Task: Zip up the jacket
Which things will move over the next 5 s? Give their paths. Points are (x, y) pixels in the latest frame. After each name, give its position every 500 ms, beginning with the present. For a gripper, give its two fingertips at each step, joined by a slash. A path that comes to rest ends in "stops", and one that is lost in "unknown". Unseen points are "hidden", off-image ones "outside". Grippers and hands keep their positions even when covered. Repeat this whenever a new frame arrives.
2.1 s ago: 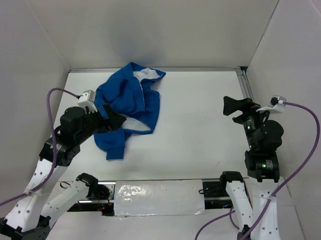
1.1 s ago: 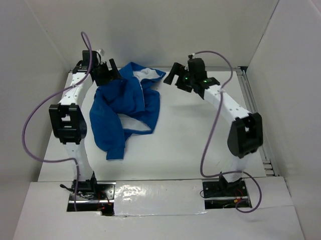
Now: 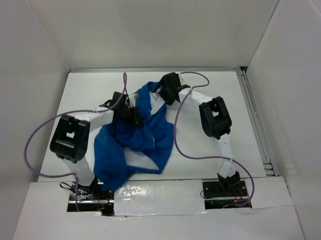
blue zip jacket with white lining: (134, 137) (139, 141) (141, 141) (145, 137) (166, 113) (175, 103) (158, 113) (152, 121) (151, 122) (154, 121) (155, 121)
robot's left gripper: (141, 125)/(142, 125) (137, 104)/(150, 103) (145, 106)/(159, 107) (147, 103)/(147, 103) (121, 67)/(121, 67) (128, 55)/(128, 55) (138, 70)/(151, 71) (125, 81)/(139, 81) (134, 146)/(146, 144) (117, 128)/(127, 120) (123, 127)/(133, 122)
robot's right gripper: (153, 92)/(163, 101) (178, 112)/(179, 113) (176, 110)/(177, 110) (183, 105)/(183, 105) (211, 73)/(212, 72) (226, 52)/(227, 51) (177, 76)/(182, 77) (170, 96)/(184, 99) (162, 136)/(176, 140) (184, 128)/(196, 136) (154, 113)/(168, 118)

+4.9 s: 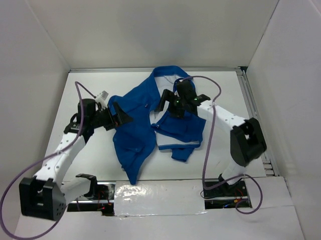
robot's left gripper: (121, 123)/(132, 119) (123, 145)/(134, 138) (122, 154)/(133, 147) (123, 156)/(135, 149) (120, 156)/(133, 148) (123, 160)/(136, 153) (127, 158)/(140, 152) (131, 154)/(144, 149) (134, 143)/(146, 137) (130, 143)/(141, 138) (128, 151)/(140, 146)
robot's right gripper: (156, 110)/(169, 116) (153, 115)/(162, 120) (162, 117)/(162, 117) (207, 117)/(207, 117) (150, 127)/(162, 121) (160, 121)/(175, 121) (154, 119)/(154, 119) (204, 107)/(204, 107) (186, 111)/(186, 111) (163, 123)/(178, 120) (165, 129)/(177, 132)

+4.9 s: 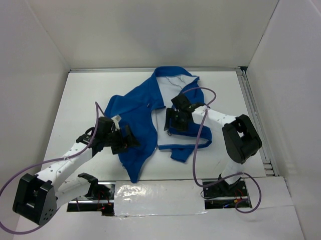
robot's left gripper: (128, 150)/(140, 145) (127, 153)/(140, 147) (125, 155)/(138, 149) (123, 171)/(138, 165) (131, 177)/(145, 174) (139, 175)/(143, 174) (159, 153)/(159, 153) (158, 154)/(169, 153) (153, 157)/(166, 155) (140, 168)/(154, 164) (133, 173)/(148, 168)
robot's right gripper: (165, 129)/(177, 132) (168, 126)/(178, 131) (172, 129)/(172, 129) (173, 121)/(173, 121) (176, 124)/(176, 124) (179, 124)/(179, 124) (186, 128)/(186, 128) (189, 131)/(189, 131) (188, 132)/(188, 132) (187, 132)/(187, 132) (182, 131)/(182, 131)

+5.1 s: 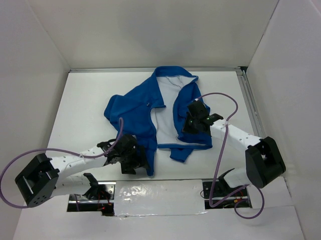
robot's left gripper: (136, 172)/(149, 168) (142, 170)/(153, 167) (151, 164)/(151, 164) (153, 146)/(153, 146) (151, 163)/(151, 163) (151, 163)/(151, 163) (148, 164)/(148, 164) (146, 164)/(146, 164) stops
robot's right gripper: (182, 131)/(182, 131) (183, 131)/(183, 131) (182, 133)/(182, 133) (170, 146)/(170, 146) (163, 154)/(166, 153) (158, 157)/(166, 156) (158, 151)/(163, 151) (158, 152)/(170, 152) (162, 153)/(174, 153) (160, 154)/(171, 153) (166, 152)/(167, 152)

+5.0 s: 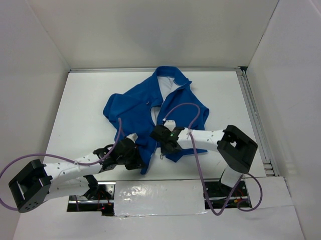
robot's left gripper: (145, 166)/(145, 166) (155, 143)/(155, 143) (154, 134)/(154, 134) (155, 134)/(155, 134) (154, 134)/(154, 134) (156, 133)/(156, 133) (156, 133)/(156, 133) (157, 134)/(157, 134) (155, 133)/(155, 133) (156, 129)/(156, 129) (157, 128)/(157, 128)
robot's right gripper: (166, 152)/(167, 152) (163, 144)/(165, 144) (168, 140)/(169, 140) (165, 140)/(166, 139) (165, 141)/(165, 140) (165, 140)/(165, 140) (165, 140)/(166, 139) (165, 138)/(165, 138) (168, 138)/(168, 138) stops

